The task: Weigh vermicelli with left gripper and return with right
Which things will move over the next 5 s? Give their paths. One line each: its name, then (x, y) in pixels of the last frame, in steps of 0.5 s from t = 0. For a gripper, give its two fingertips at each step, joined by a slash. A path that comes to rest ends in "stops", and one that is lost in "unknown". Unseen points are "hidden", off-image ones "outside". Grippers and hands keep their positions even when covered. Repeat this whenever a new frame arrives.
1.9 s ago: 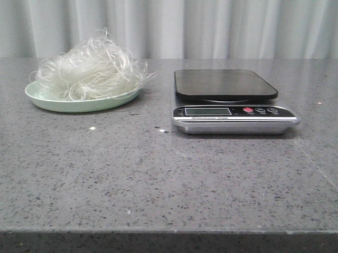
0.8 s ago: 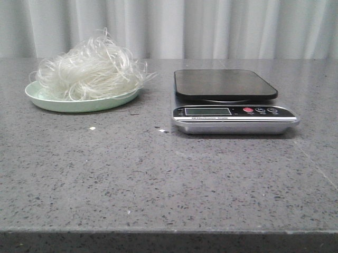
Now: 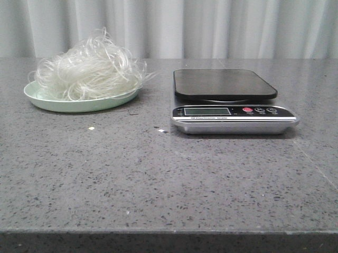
white vermicelli bundle: (91, 71) (91, 71) (91, 71) (91, 71) (92, 72) (93, 74) (89, 58) (90, 6) hidden (223, 49) (223, 56)
left gripper: outside outside outside (38, 50)/(80, 50) (48, 61)/(82, 63) (60, 76)/(84, 79) (58, 51)/(80, 53) outside outside (190, 23)/(215, 25) (184, 35)/(219, 38)

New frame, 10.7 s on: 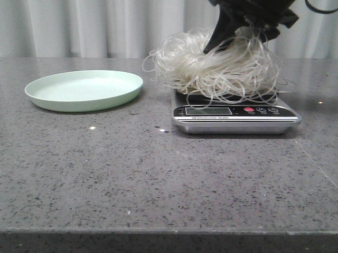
white vermicelli bundle: (217, 66) (176, 62) (135, 58) (94, 54) (91, 61) (90, 67) (90, 70) stops
right gripper: (206, 53)/(243, 52) (164, 42)/(198, 42) (121, 31)/(153, 32) (78, 20)/(108, 22) (75, 33)/(108, 35) (73, 41)/(108, 42) outside outside outside outside outside

